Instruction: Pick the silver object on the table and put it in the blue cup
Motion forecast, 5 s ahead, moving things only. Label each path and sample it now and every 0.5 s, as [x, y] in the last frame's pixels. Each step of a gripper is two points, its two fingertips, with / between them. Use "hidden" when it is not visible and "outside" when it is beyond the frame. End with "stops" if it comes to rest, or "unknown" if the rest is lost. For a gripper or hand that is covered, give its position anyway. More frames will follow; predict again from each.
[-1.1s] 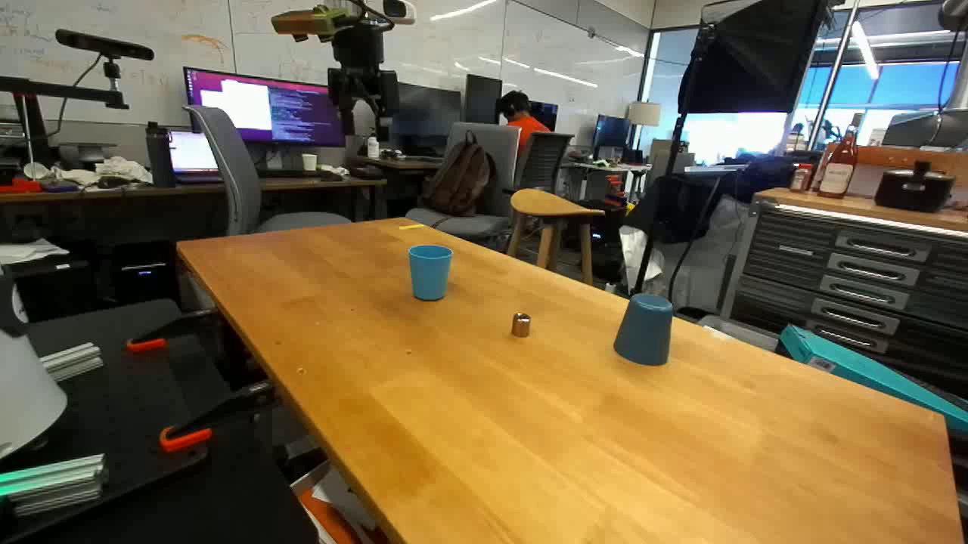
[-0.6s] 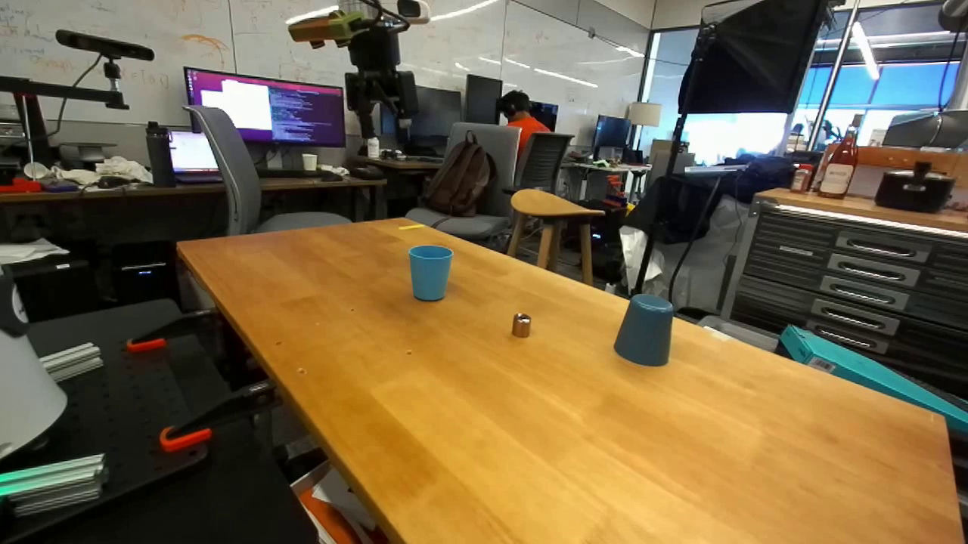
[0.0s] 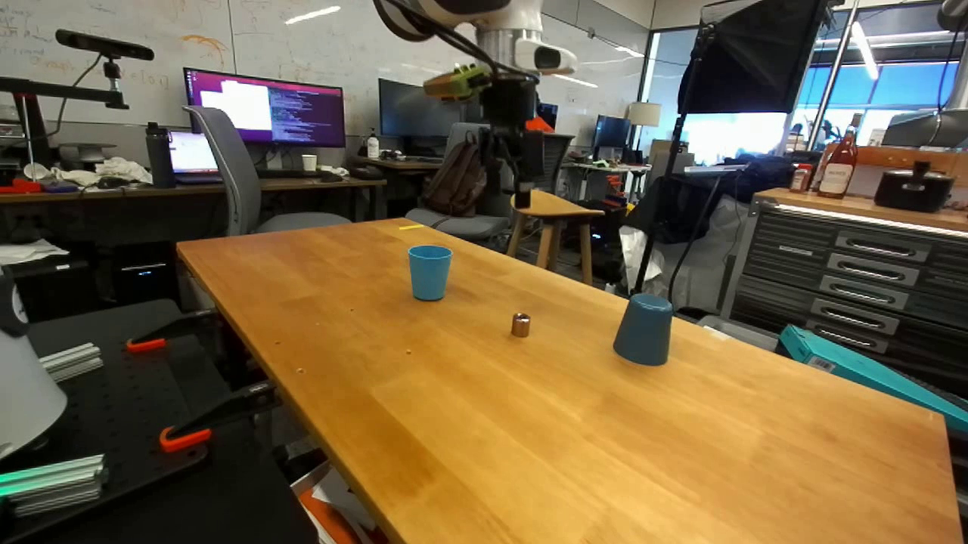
small silver metal cylinder: [520, 325] [520, 325] [520, 325] [521, 319] [523, 291] [493, 266] [442, 245] [429, 249] hidden hidden hidden
gripper: [523, 209]/[495, 199] [540, 305]/[518, 288] [533, 325]/[516, 306] [520, 332]/[513, 319] [528, 323]/[524, 315] [497, 244]/[492, 238] [442, 244]/[437, 238] [425, 256]/[420, 247] [437, 254]/[431, 245] [462, 211]/[461, 211] [476, 169]/[464, 163]

